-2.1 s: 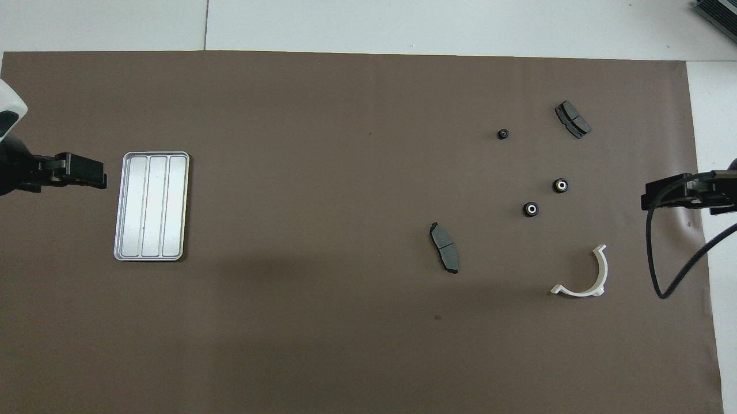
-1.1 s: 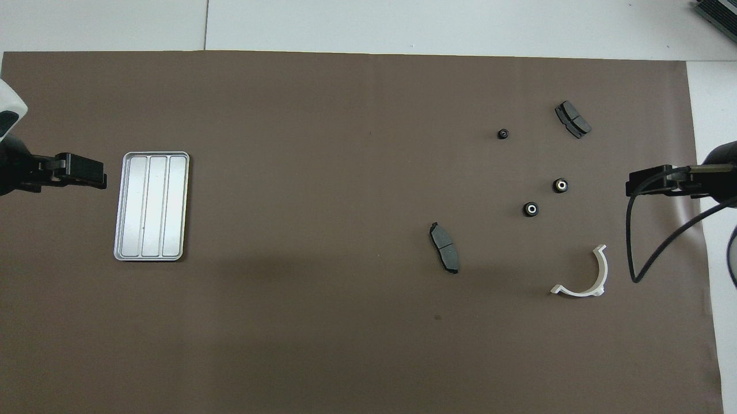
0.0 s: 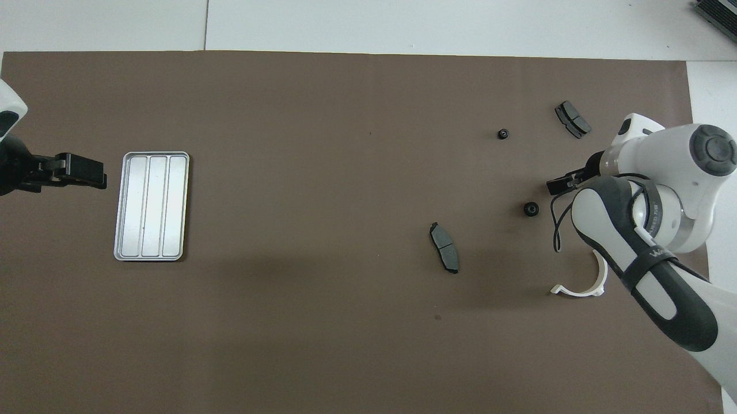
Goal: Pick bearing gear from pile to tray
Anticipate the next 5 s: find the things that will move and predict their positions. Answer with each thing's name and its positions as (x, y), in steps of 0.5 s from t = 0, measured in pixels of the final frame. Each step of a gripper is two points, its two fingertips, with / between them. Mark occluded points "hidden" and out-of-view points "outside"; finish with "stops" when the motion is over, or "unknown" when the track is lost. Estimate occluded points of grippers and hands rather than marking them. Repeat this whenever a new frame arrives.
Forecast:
black bearing gear with silver hub: hidden (560, 185) (563, 183) (555, 173) hidden hidden hidden hidden (329, 231) stops
robot's left gripper: (98, 180)/(36, 184) (98, 180)/(36, 184) (98, 180)/(36, 184) (98, 180)/(36, 184) (98, 180)/(36, 184) (99, 180)/(36, 184) (103, 177)/(40, 180) (109, 175)/(47, 178) (186, 171)/(130, 173) (285, 170)/(236, 175) (345, 196)/(301, 202)
robot's right gripper: (587, 170)/(551, 184) (582, 180)/(548, 195) (573, 182)/(558, 189) (564, 176)/(551, 180) (523, 166)/(507, 168) (414, 191)/(397, 190) (353, 221)/(337, 219) (336, 234)/(320, 232) (367, 218)/(326, 211) (471, 161)/(428, 157) (520, 131)/(478, 132)

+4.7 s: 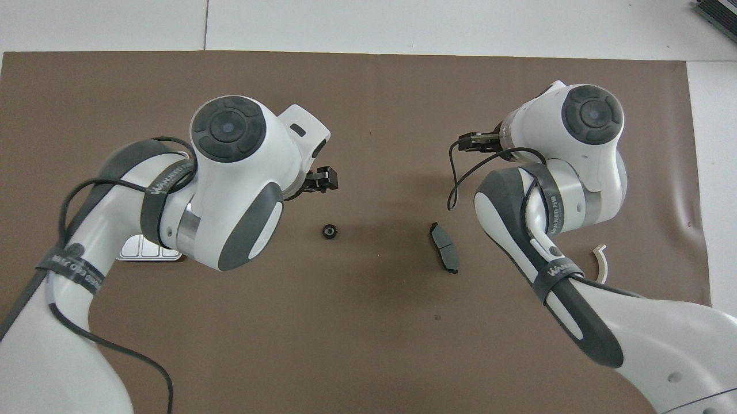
black bearing gear with silver hub: (329, 231) (329, 231) (329, 231) hidden hidden hidden hidden hidden hidden (158, 200) (158, 200)
robot's left gripper: (316, 183)/(268, 188) (348, 205)/(306, 211) (348, 217)/(308, 224) (347, 228)/(316, 232) (340, 231)/(321, 234) (337, 228)/(322, 230) (258, 181)/(242, 185) (166, 185)/(149, 185) (169, 201)/(147, 200) (178, 183)/(140, 183) (243, 174)/(209, 179)
robot's right gripper: (510, 147)/(467, 146) (515, 126)/(475, 129) (529, 121)/(490, 125) (517, 131)/(494, 133) (514, 133)/(494, 135) (505, 134)/(496, 135) (515, 124)/(504, 125) (451, 146)/(440, 146) (350, 198)/(339, 197) (329, 226)/(319, 225) (348, 223)/(316, 217)

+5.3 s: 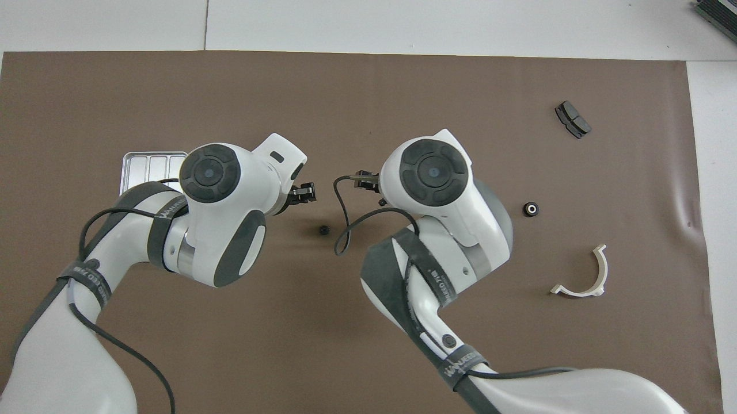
small black gear: (324, 230) hidden hidden hidden hidden hidden hidden (169, 223) (169, 223) hidden hidden
black bearing gear with silver hub: (530, 209) hidden hidden (530, 209) (530, 209) (528, 208) (524, 205) (490, 191) hidden hidden hidden
robot's left gripper: (301, 194)/(270, 199) (333, 219)/(308, 221) (334, 226)/(313, 227) (328, 227)/(317, 228) (312, 210)/(302, 211) (208, 180)/(197, 181) (167, 206)/(157, 205) (180, 221)/(154, 219) (193, 196)/(150, 194) (238, 181)/(195, 185) (275, 172)/(236, 180)
robot's right gripper: (417, 191)/(372, 184) (528, 166)/(483, 175) (563, 185)/(528, 203) (553, 202)/(521, 220) (547, 208)/(522, 222) (542, 210)/(525, 219) (533, 211)/(522, 216) (512, 195)/(499, 198) (416, 216)/(402, 216) (358, 241)/(345, 239) (352, 246)/(327, 242)

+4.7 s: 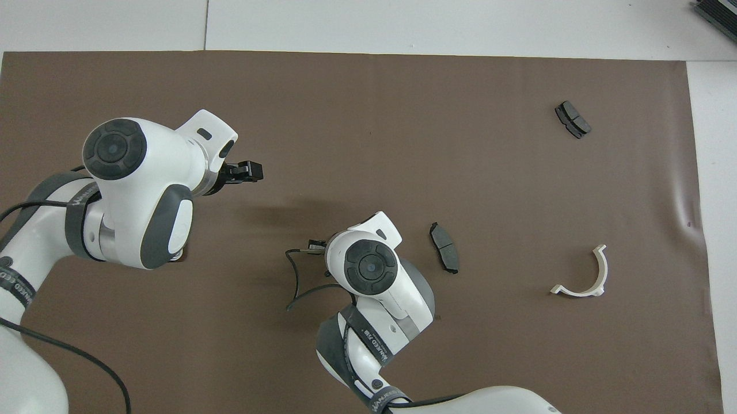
black bearing gear with silver hub: hidden (339, 241) (339, 241) hidden hidden hidden hidden hidden (135, 220) stops
robot's left gripper: (251, 175)/(208, 181) (293, 174)/(254, 183) (341, 200)/(309, 205) (349, 226)/(321, 228) (347, 236)/(323, 238) (344, 239)/(329, 241) (323, 216)/(308, 218) (204, 184)/(188, 186) (145, 217)/(130, 216) (143, 214)/(106, 210) (101, 183)/(50, 177)
robot's right gripper: (345, 247)/(333, 245) (363, 239)/(326, 233) (463, 188)/(419, 182) (585, 177)/(537, 170) (679, 185)/(623, 179) (724, 208)/(660, 204) (726, 207)/(661, 202) (714, 204)/(650, 199) (702, 202)/(637, 198) stops

